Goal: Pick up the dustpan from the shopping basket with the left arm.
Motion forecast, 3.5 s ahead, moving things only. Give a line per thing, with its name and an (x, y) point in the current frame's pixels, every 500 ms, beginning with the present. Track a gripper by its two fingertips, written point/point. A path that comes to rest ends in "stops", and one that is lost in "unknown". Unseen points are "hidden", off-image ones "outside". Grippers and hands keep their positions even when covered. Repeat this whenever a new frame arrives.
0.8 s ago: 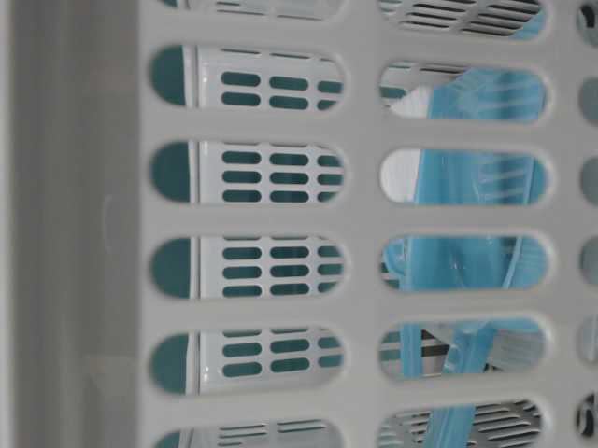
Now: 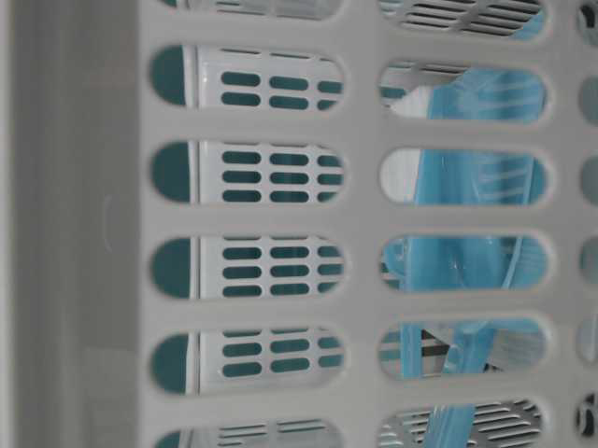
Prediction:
blue plastic dustpan: (477, 201) (477, 201) (477, 201) (477, 201) (408, 185) (229, 165) (116, 168) (114, 168)
black robot gripper: outside (176, 385)/(168, 415) (327, 381)/(351, 419) (451, 380)/(504, 424) (398, 380)/(438, 419) (312, 373)/(316, 403) outside outside

